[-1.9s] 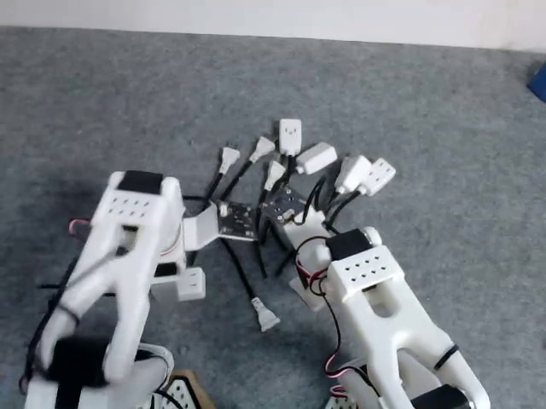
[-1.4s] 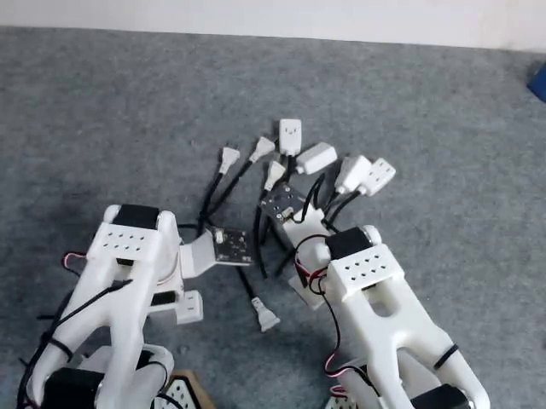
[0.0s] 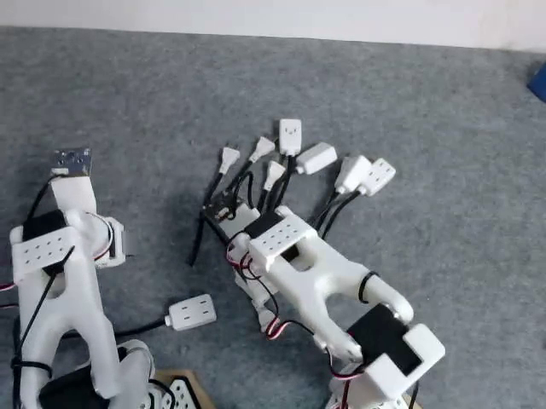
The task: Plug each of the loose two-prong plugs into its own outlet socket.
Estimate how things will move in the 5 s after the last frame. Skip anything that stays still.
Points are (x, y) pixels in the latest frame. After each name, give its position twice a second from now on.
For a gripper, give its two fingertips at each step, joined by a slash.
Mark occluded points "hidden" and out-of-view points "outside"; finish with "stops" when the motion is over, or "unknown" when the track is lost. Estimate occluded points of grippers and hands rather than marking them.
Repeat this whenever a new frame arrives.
white two-prong plug with black cord: (253, 295) hidden hidden hidden hidden hidden hidden (275, 174) (251, 184) (229, 194) (232, 196)
left gripper: (134, 256)/(98, 261) (134, 254)/(97, 259) (130, 253)/(92, 259) (116, 251)/(81, 261) (119, 252)/(85, 262) (168, 263)/(134, 261) (216, 273)/(183, 260) (242, 278)/(211, 259) (240, 276)/(216, 256) (239, 274)/(220, 253) (240, 272)/(219, 252)
right gripper: (258, 319)/(278, 304) (259, 319)/(275, 307) (259, 318)/(273, 308) (259, 317)/(273, 306) (260, 305)/(275, 295) (267, 266)/(283, 259) (273, 228)/(291, 222) (267, 214)/(286, 209) (248, 228)/(267, 221) (230, 240)/(248, 232) (228, 229)/(247, 221)

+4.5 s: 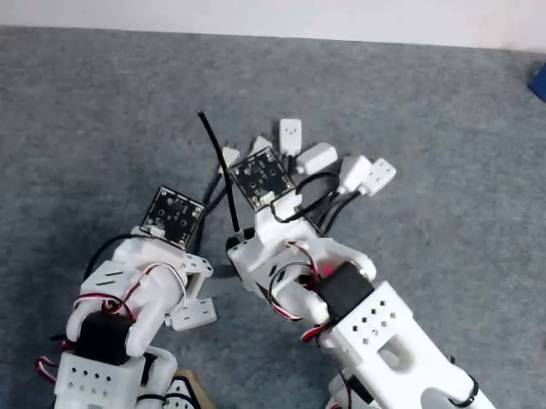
white two-prong plug with black cord: (229, 194) (232, 195) (235, 197) (238, 201) (236, 219) (234, 238) (232, 252) hidden hidden hidden hidden
left gripper: (239, 274)/(220, 253) (240, 272)/(219, 252) (241, 270)/(218, 252) (241, 267)/(216, 251) (233, 262)/(211, 248) (226, 257)/(205, 245) (220, 252)/(200, 242) (186, 229)/(139, 229) (126, 250)/(65, 254) (127, 280)/(66, 279) (172, 291)/(104, 284)
right gripper: (230, 241)/(248, 233) (228, 230)/(247, 221) (225, 218)/(246, 210) (224, 212)/(244, 204) (224, 231)/(241, 220) (224, 249)/(239, 236) (224, 264)/(236, 249) (233, 274)/(245, 261) (224, 268)/(235, 256) (239, 260)/(252, 249) (282, 260)/(296, 253)

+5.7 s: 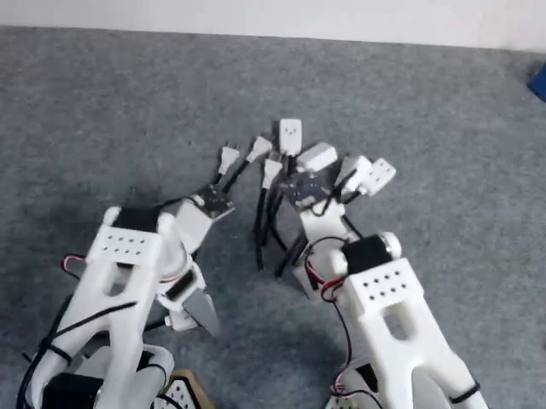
white outlet socket with black cord: (166, 319) (166, 319) (165, 314) (165, 314) (165, 314) (163, 313) (161, 312) (201, 274) (206, 275) stops
left gripper: (217, 337)/(171, 285) (207, 357)/(171, 297) (187, 336)/(173, 297) (200, 320)/(189, 291) (218, 324)/(193, 288) (204, 322)/(187, 289) (190, 320)/(180, 290) (230, 281)/(222, 252) (245, 286)/(229, 249) (214, 269)/(186, 248) (171, 247)/(131, 247)
right gripper: (311, 277)/(327, 270) (314, 279)/(329, 273) (314, 279)/(329, 273) (314, 279)/(329, 273) (314, 279)/(329, 273) (314, 279)/(329, 273) (314, 279)/(329, 273) (314, 279)/(329, 273) (314, 279)/(329, 273) (298, 271)/(313, 264) (277, 260)/(292, 253)

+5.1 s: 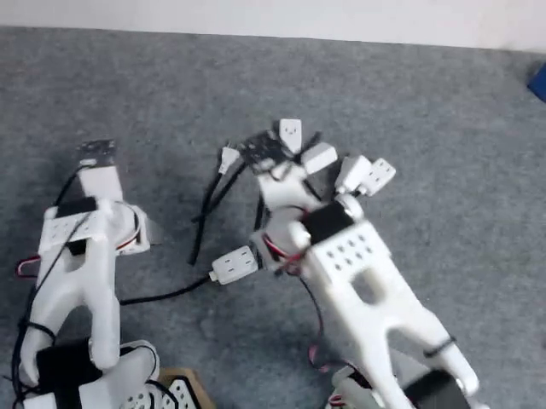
white two-prong plug with black cord: hidden hidden hidden hidden hidden hidden hidden hidden hidden (206, 209) (194, 211)
white outlet socket with black cord: (207, 275) (207, 275) (207, 275) (207, 275) (207, 275) (207, 275) (207, 276) (207, 276) (204, 279) (196, 283) (196, 274)
left gripper: (162, 242)/(119, 247) (161, 242)/(118, 246) (160, 241)/(118, 244) (160, 240)/(118, 243) (160, 240)/(118, 243) (160, 240)/(118, 243) (160, 240)/(118, 243) (160, 240)/(118, 243) (161, 241)/(118, 243) (162, 241)/(118, 243) (178, 246)/(137, 239)
right gripper: (273, 257)/(288, 251) (256, 255)/(272, 252) (239, 256)/(255, 254) (233, 257)/(249, 255) (234, 258)/(251, 255) (233, 260)/(249, 257) (228, 261)/(244, 258) (225, 262)/(241, 258) (221, 264)/(237, 258) (208, 263)/(226, 253) (249, 249)/(272, 239)

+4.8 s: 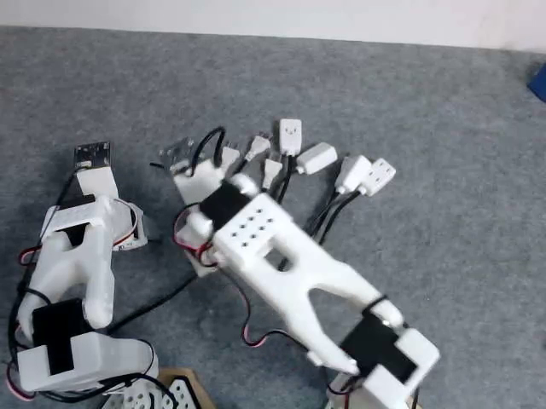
white outlet socket with black cord: (193, 276) (200, 272) (199, 273) (199, 269) (152, 217) hidden hidden hidden hidden hidden hidden
left gripper: (162, 241)/(118, 243) (201, 252)/(166, 234) (228, 264)/(205, 239) (238, 265)/(222, 238) (182, 215)/(168, 190) outside outside outside outside outside (273, 162)/(218, 149)
right gripper: (203, 251)/(224, 240) (317, 245)/(346, 237) (319, 268)/(349, 261) (320, 277)/(350, 271) (320, 277)/(350, 271) (320, 277)/(350, 271) (320, 277)/(350, 271) (320, 277)/(350, 271) (332, 259)/(361, 256) (352, 228)/(380, 232) (371, 198)/(399, 208)

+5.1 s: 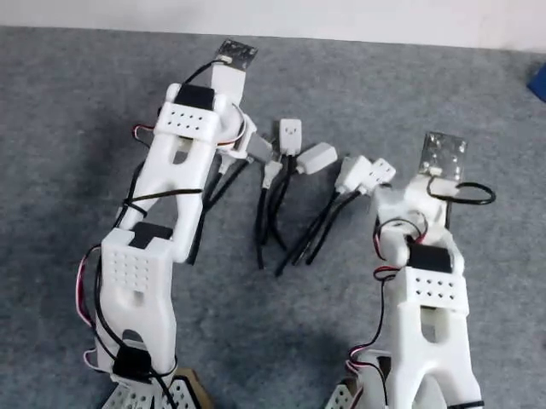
white outlet socket with black cord: (358, 195) (358, 195) (358, 195) (357, 200) (343, 209) (309, 226) (277, 271) (282, 305) hidden hidden hidden
white outlet socket with black cord: (340, 195) (339, 195) (338, 194) (332, 191) stops
left gripper: (273, 162)/(218, 149) (259, 158)/(200, 148) (246, 153)/(183, 147) (246, 153)/(183, 147) (243, 154)/(180, 148) (235, 156)/(173, 151) (172, 156)/(115, 151) (155, 175)/(100, 159) (145, 176)/(89, 161) (141, 176)/(85, 162) (146, 179)/(91, 163)
right gripper: (375, 192)/(403, 203) (368, 180)/(398, 194) (360, 169)/(392, 186) (360, 172)/(387, 190) (343, 180)/(367, 192) (300, 192)/(326, 192) (260, 247)/(283, 235) (258, 301)/(276, 283) (252, 329)/(268, 310) (256, 323)/(274, 305) (258, 303)/(282, 288)

